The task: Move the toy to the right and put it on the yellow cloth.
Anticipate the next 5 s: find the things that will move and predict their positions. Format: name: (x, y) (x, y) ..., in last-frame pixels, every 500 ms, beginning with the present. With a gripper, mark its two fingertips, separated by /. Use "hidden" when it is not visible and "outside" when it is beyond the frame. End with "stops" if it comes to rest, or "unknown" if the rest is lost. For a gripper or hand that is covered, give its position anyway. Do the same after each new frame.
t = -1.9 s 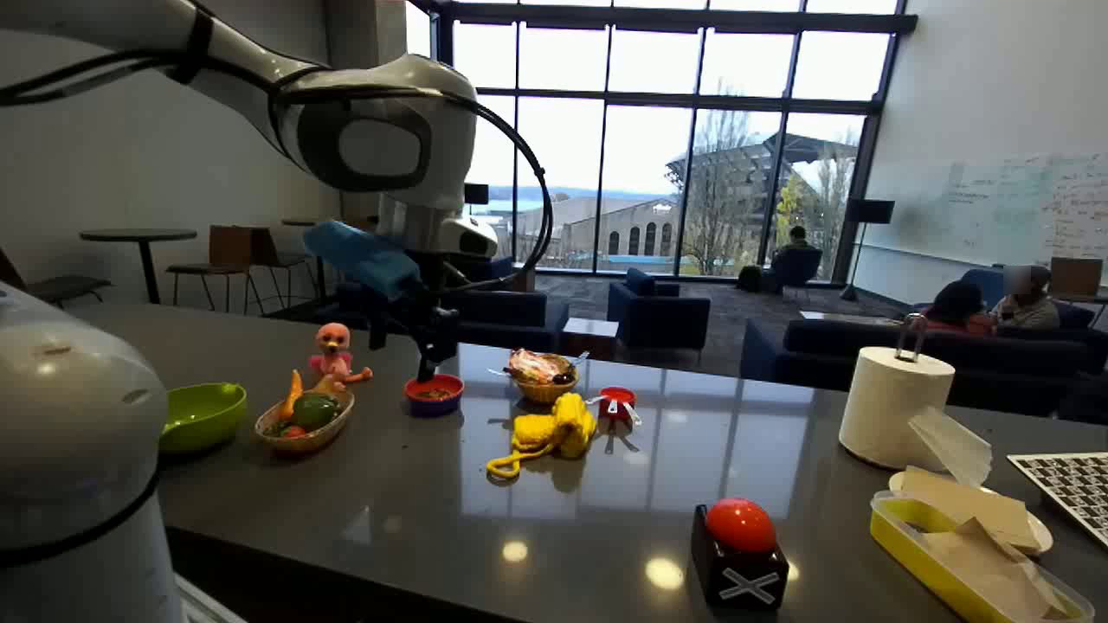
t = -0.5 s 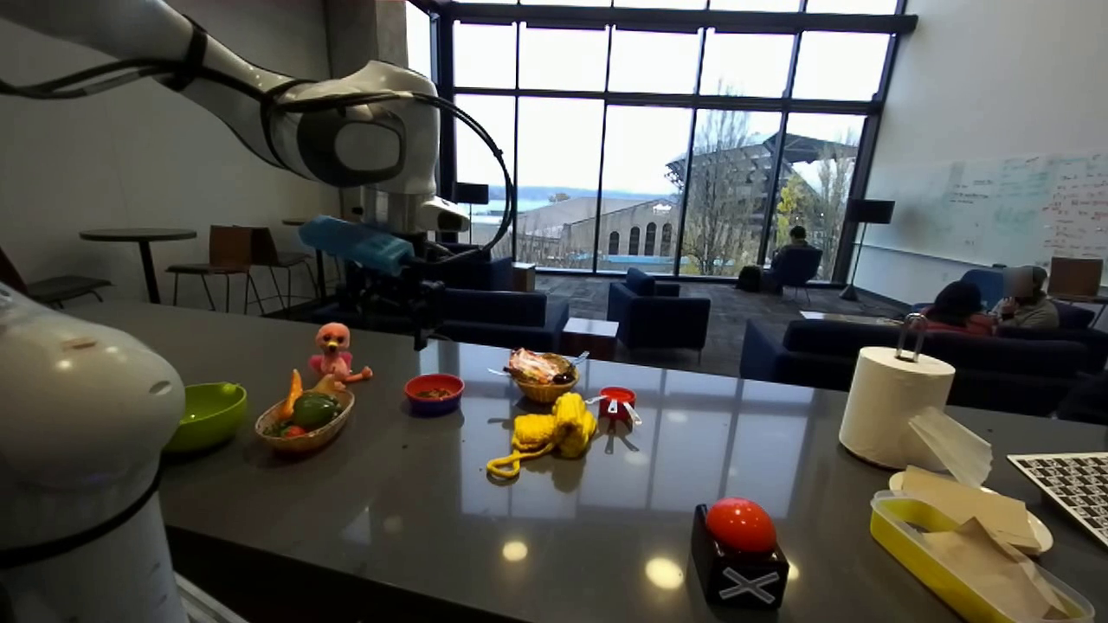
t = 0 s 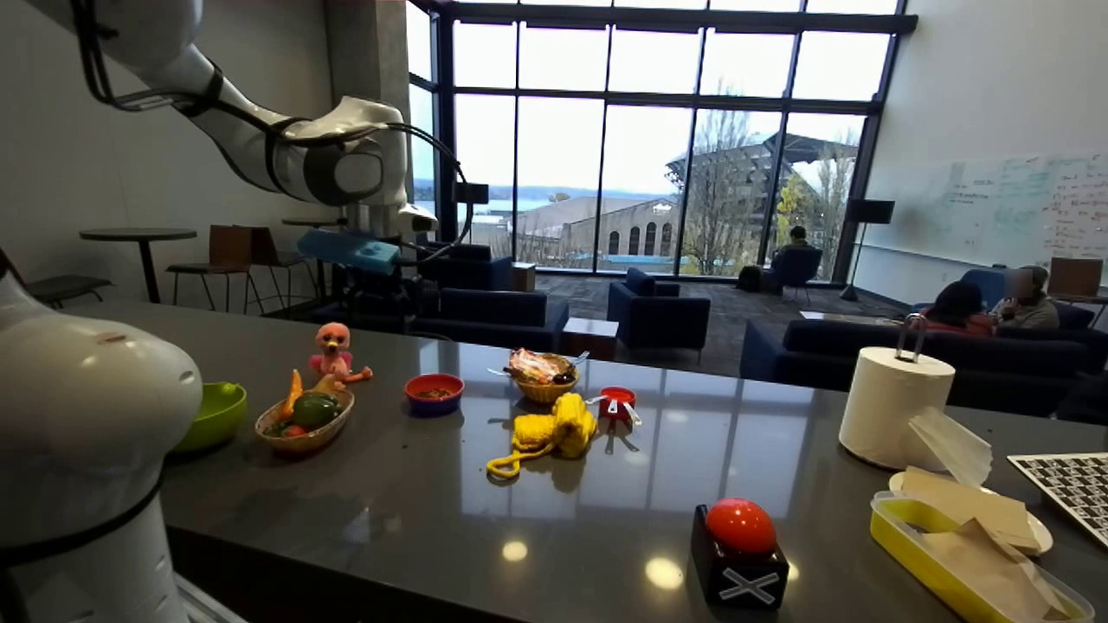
pink flamingo plush toy: (336, 358) (336, 358) (336, 358) (336, 358) (336, 358) (336, 358) (336, 358) (333, 358) (334, 358) (346, 354) (361, 340)
black robot gripper: (350, 322)/(403, 331) (329, 307)/(384, 311) (334, 298)/(386, 299) (330, 308)/(380, 310) (327, 317)/(374, 320) (322, 327)/(367, 331) (313, 336)/(358, 341) (310, 342)/(345, 347) (322, 341)/(343, 345) (336, 331)/(355, 334) (351, 311)/(370, 315)

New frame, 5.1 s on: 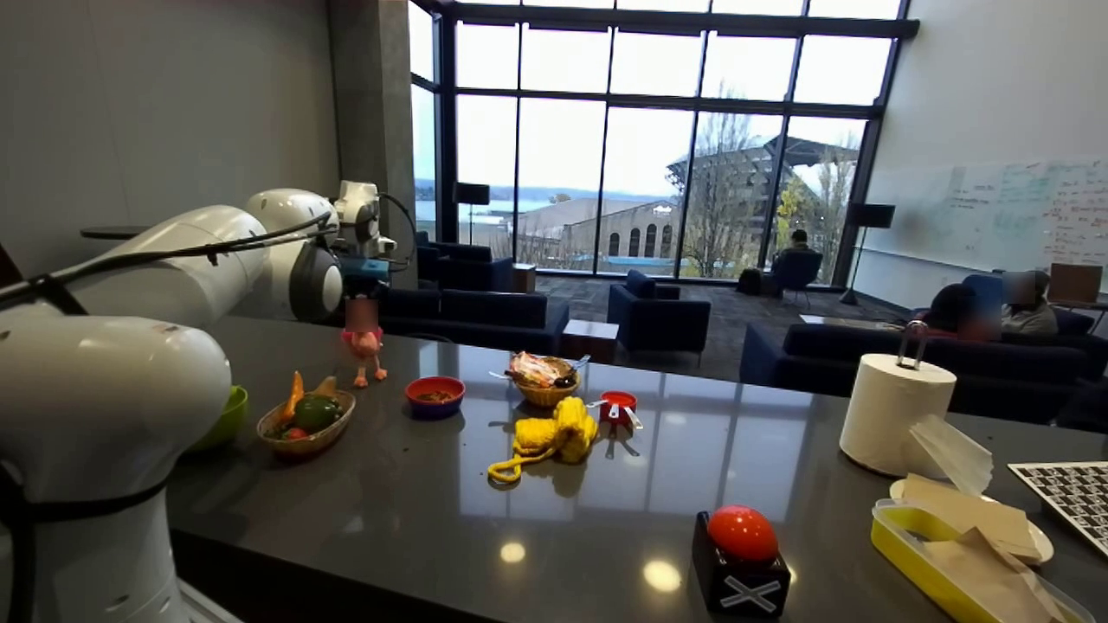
pink flamingo plush toy: (364, 337) (395, 314) (421, 305) (412, 303) (403, 301) (409, 300) (426, 305) (432, 309) (435, 307) (435, 309) (435, 317)
black robot gripper: (353, 308)/(372, 311) (384, 281)/(403, 285) (410, 268)/(429, 272) (405, 265)/(424, 269) (399, 261)/(418, 266) (406, 262)/(424, 267) (421, 268)/(438, 273) (426, 272)/(444, 277) (427, 272)/(444, 277) (428, 274)/(446, 279) (432, 281)/(449, 286)

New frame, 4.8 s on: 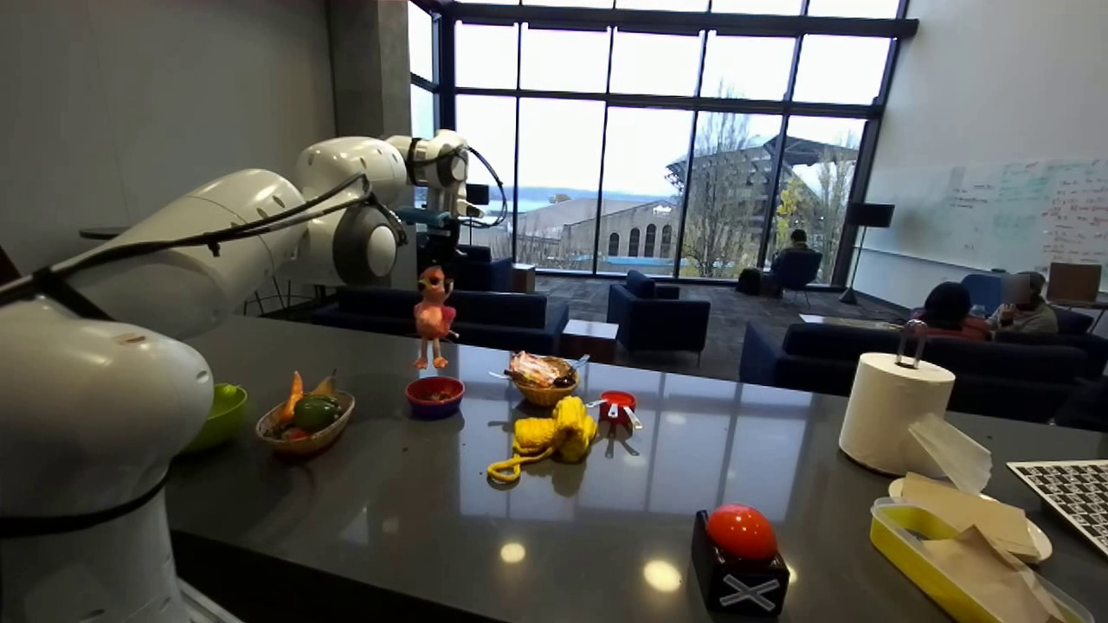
pink flamingo plush toy: (433, 315) (439, 320) (455, 323) (480, 332) (506, 352) (517, 371) (528, 393) (538, 411) (544, 413) (550, 415) (553, 415)
black robot gripper: (429, 279)/(447, 284) (436, 284)/(453, 289) (451, 285)/(469, 292) (478, 295)/(495, 302) (505, 314)/(523, 321) (522, 331)/(539, 340) (535, 351)/(552, 360) (553, 371)/(570, 381) (565, 380)/(582, 391) (576, 389)/(594, 401) (577, 389)/(609, 408)

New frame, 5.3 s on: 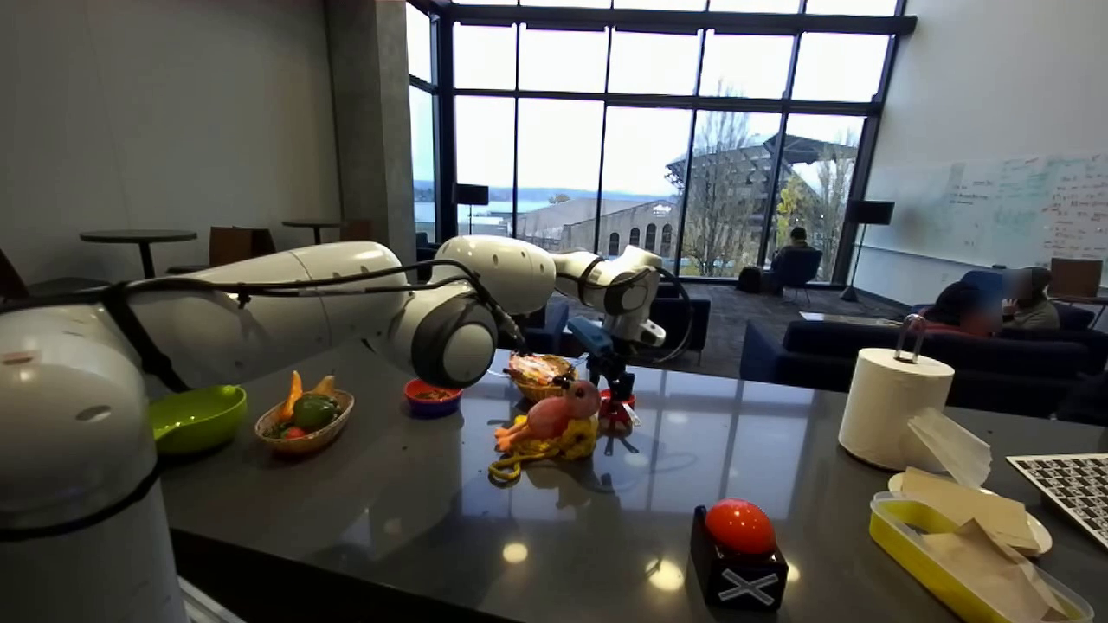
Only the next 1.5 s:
black robot gripper: (573, 384)/(618, 410) (583, 376)/(629, 400) (585, 363)/(630, 385) (578, 339)/(623, 359)

